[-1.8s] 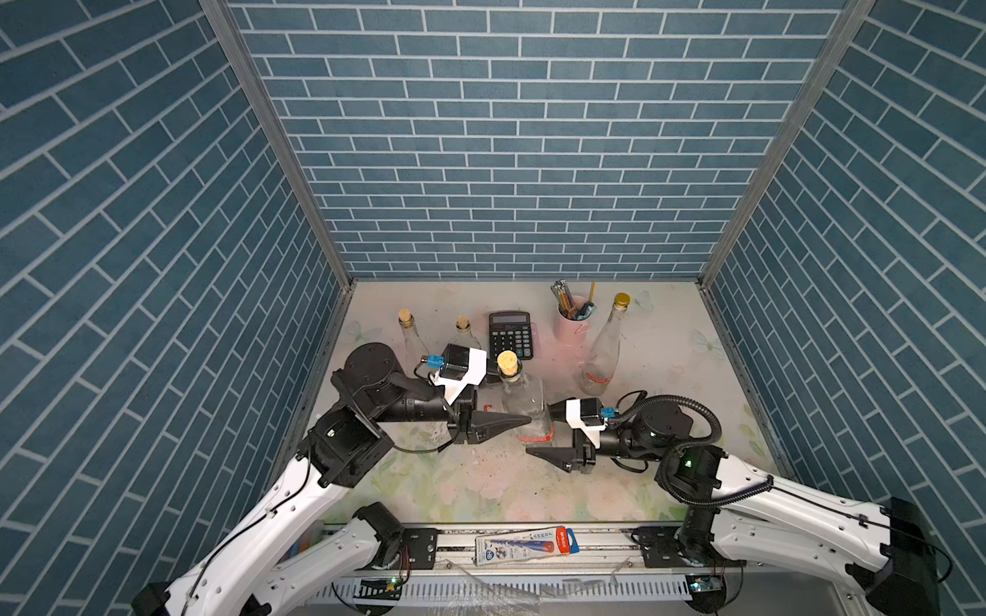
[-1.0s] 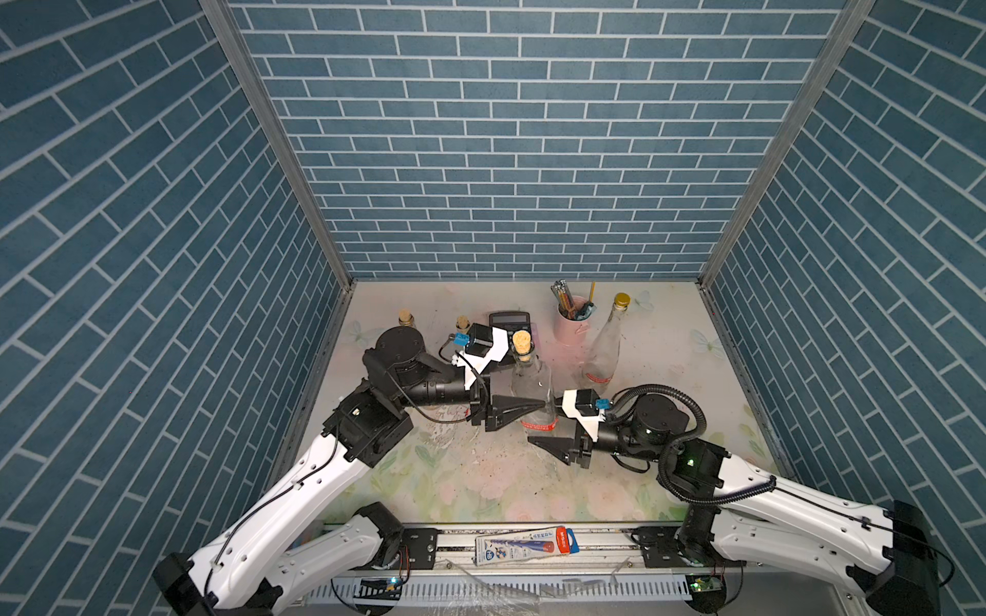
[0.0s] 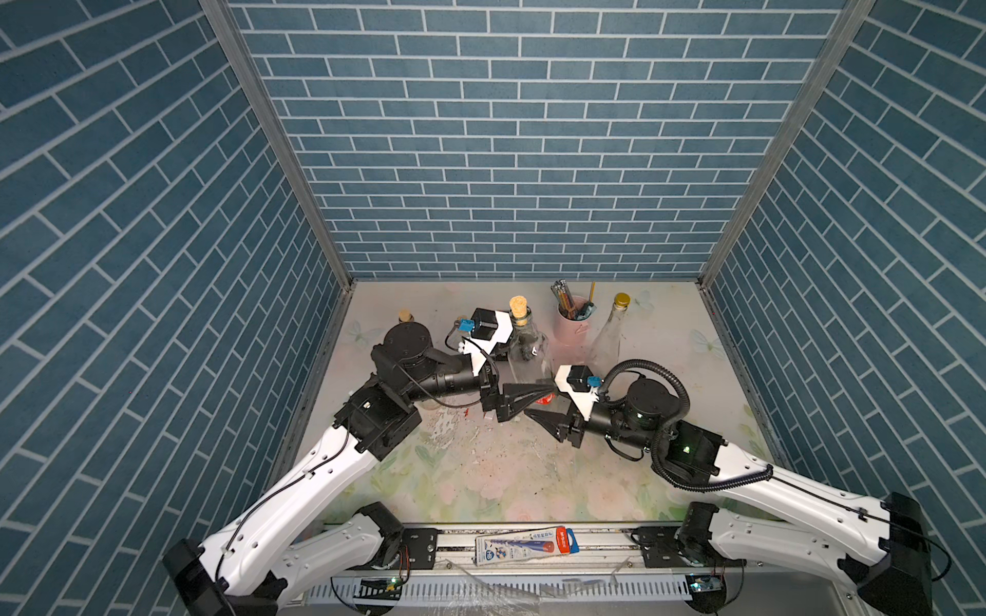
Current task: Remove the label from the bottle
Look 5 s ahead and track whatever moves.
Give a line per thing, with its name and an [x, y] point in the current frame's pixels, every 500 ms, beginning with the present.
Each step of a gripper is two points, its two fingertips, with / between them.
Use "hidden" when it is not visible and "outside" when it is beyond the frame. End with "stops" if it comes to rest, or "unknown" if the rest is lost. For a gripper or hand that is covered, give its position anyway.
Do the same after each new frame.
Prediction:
square glass bottle with cork: [530, 357] [532, 353] [535, 354] [524, 347] [518, 345] [520, 347] [518, 344] stops
red label: [544, 400] [544, 394] [545, 397] [533, 384] [528, 378] [531, 381] [530, 378] stops
robot's left gripper: [537, 338]/[552, 387] [535, 334]/[552, 362] [537, 335]/[555, 363] [513, 320]/[538, 340] [514, 328]/[537, 348] [518, 328]/[540, 350] [513, 324]/[537, 344] stops
robot's right gripper: [525, 411]/[536, 384] [529, 402]/[543, 378] [532, 405]/[547, 381] [539, 413]/[565, 373] [531, 411]/[556, 369] [525, 406]/[547, 366] [522, 407]/[541, 370] [521, 409]/[536, 374] [528, 401]/[547, 366] [523, 401]/[542, 369] [521, 402]/[539, 369]

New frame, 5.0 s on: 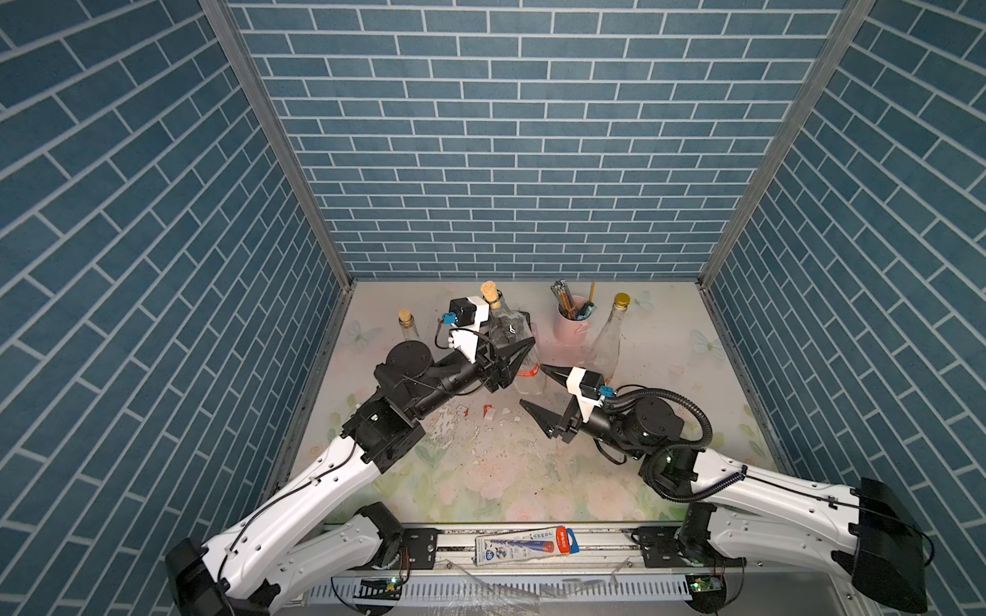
robot's left gripper: [509, 319]/[533, 339] [507, 319]/[531, 339] [504, 317]/[529, 337] [505, 318]/[529, 338] [509, 325]/[531, 349] [508, 324]/[530, 350] [506, 323]/[529, 349] [506, 321]/[529, 347] [507, 319]/[530, 344] [508, 320]/[531, 345] [520, 330]/[538, 359]
robot's right gripper: [521, 402]/[539, 369] [519, 402]/[536, 370] [516, 410]/[529, 375] [528, 406]/[542, 373] [531, 396]/[543, 375] [527, 397]/[537, 377] [523, 397]/[533, 376] [520, 399]/[529, 377] [517, 414]/[524, 386] [527, 414]/[548, 368] [518, 412]/[538, 373]

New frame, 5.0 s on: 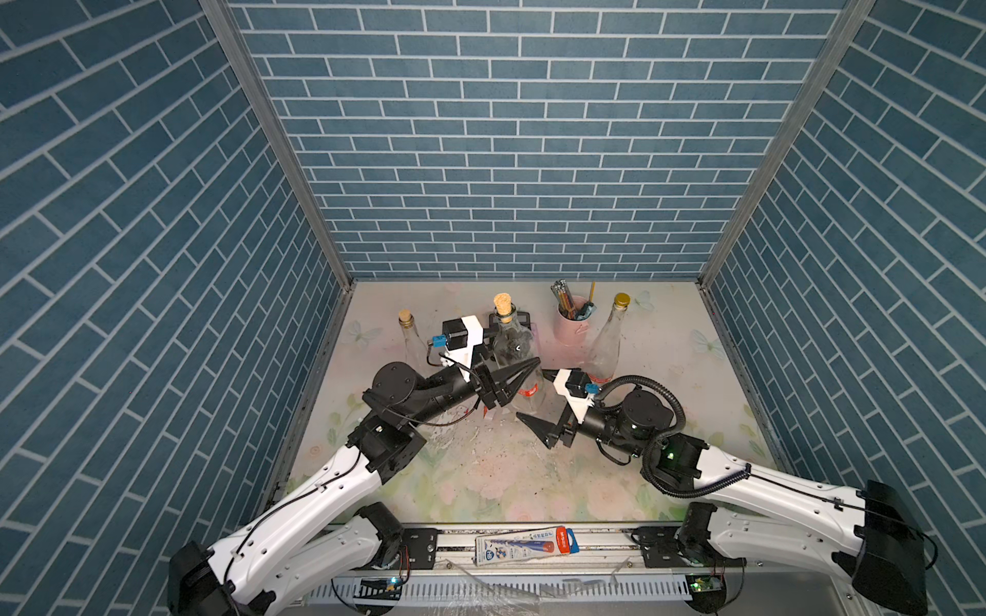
square glass bottle with cork: [518, 354] [520, 352] [526, 345] [546, 331] [562, 320] [564, 319] [569, 316] [568, 318] [563, 320] stops
red label: [530, 391] [532, 391] [538, 386] [550, 373] [559, 365] [558, 364] [559, 359] [557, 361] [555, 362] stops
robot's left gripper: [519, 329]/[538, 358] [525, 333]/[541, 364] [523, 320]/[546, 360] [521, 326]/[543, 371] [534, 340]/[547, 374] [540, 348]/[547, 366] stops
robot's right gripper: [518, 413]/[539, 373] [516, 405]/[529, 375] [524, 389]/[537, 365] [547, 369]/[557, 349] [549, 377]/[556, 354] [548, 377]/[553, 355] [547, 374]/[552, 352] [546, 374]/[552, 352] [544, 374]/[551, 354] [544, 380]/[549, 358] [543, 383]/[547, 360]

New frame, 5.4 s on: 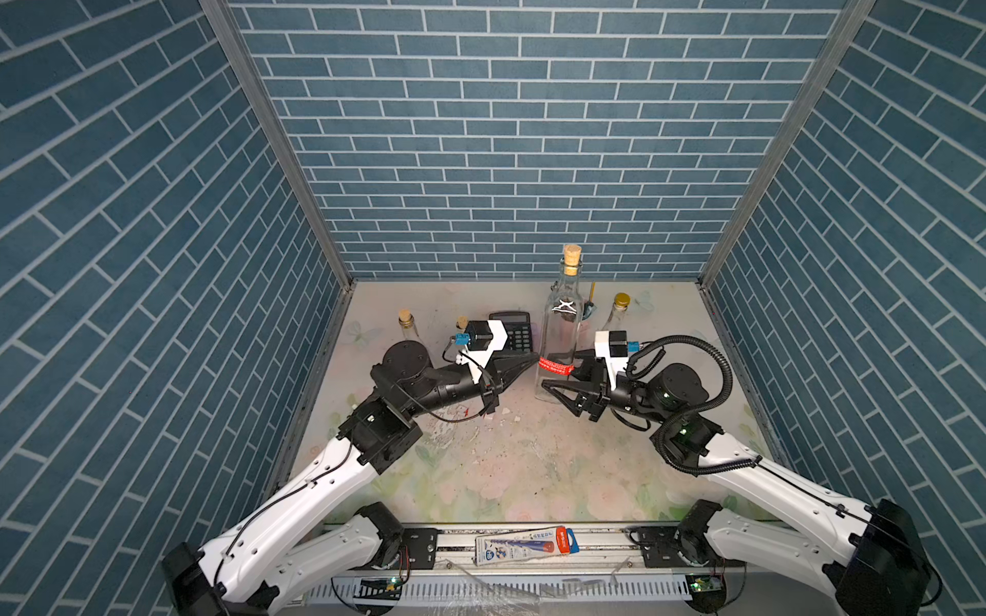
robot's left gripper: [538, 356]/[539, 358] [539, 355]/[540, 356] [539, 355]/[540, 356] [544, 366]/[544, 367] [526, 339]/[545, 373] [534, 347]/[546, 369] [538, 353]/[539, 354] [539, 357]/[539, 358] [538, 361]/[538, 362] [540, 364]/[541, 365] [544, 368]/[545, 369]

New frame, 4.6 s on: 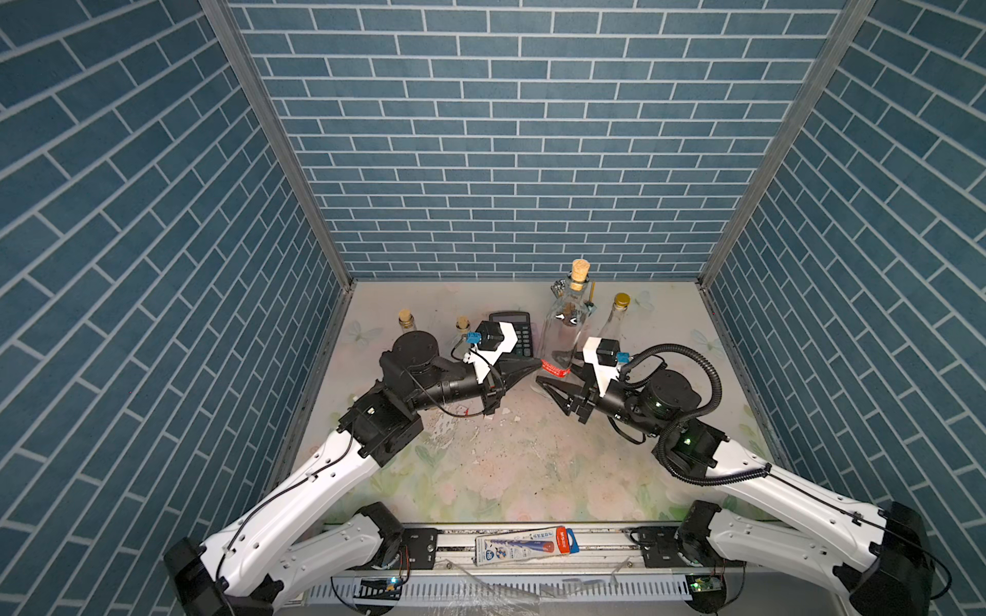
square glass bottle with cork: [565, 328] [565, 326] [565, 323] [564, 322] [563, 322] [562, 323] [561, 323] [560, 323] [556, 325] [541, 336] [525, 346]
red label: [555, 370] [557, 368] [559, 368] [559, 369] [560, 371] [562, 372] [565, 374] [570, 375] [572, 374] [554, 378] [535, 383]
robot's left gripper: [541, 365]/[542, 365] [546, 370]/[546, 371] [554, 383]/[554, 384] [555, 381]/[556, 382] [559, 384]/[559, 385] [562, 386]/[563, 387] [569, 385]/[570, 386] [576, 386]/[576, 387] [579, 385]/[580, 387] [562, 387]/[562, 388] [528, 385]/[528, 386]
robot's right gripper: [539, 375]/[552, 353] [539, 373]/[552, 352] [539, 366]/[554, 346] [537, 366]/[551, 347] [536, 366]/[551, 347] [536, 366]/[551, 346] [534, 368]/[549, 348] [534, 368]/[549, 348] [533, 368]/[548, 349] [531, 367]/[547, 349] [519, 388]/[534, 370]

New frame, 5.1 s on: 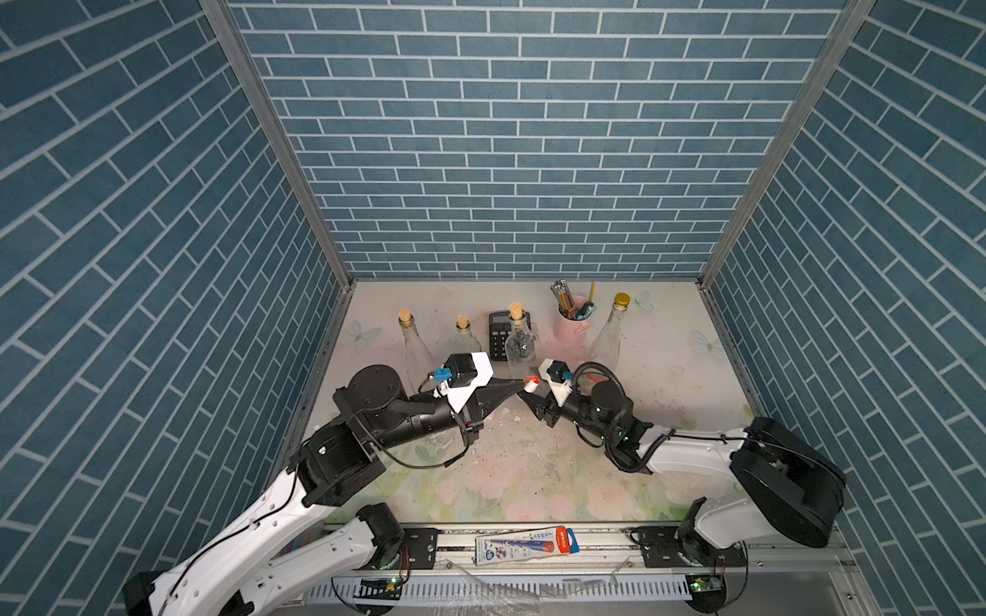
square glass bottle with cork: [522, 348] [513, 356] [519, 350] [520, 344] [531, 339] [545, 332] [572, 331] [591, 339] stops
red label: [532, 383] [524, 383] [527, 385] [531, 379] [526, 389] [517, 404] [515, 410] hidden hidden hidden hidden
robot's left gripper: [524, 384]/[524, 385] [516, 384]/[517, 385] [519, 384]/[519, 385] [524, 378]/[525, 379] [525, 379]/[526, 380] [510, 405]/[510, 405] [520, 414]/[520, 415] [525, 415]/[526, 415] [518, 412]/[525, 419] [515, 386]/[535, 402] [514, 401]/[532, 418]
robot's right gripper: [517, 389]/[531, 370] [510, 392]/[524, 375] [515, 385]/[528, 370] [514, 380]/[527, 365] [521, 380]/[534, 365] [529, 366]/[543, 350] [551, 366]/[566, 347] [566, 372]/[583, 352] stops

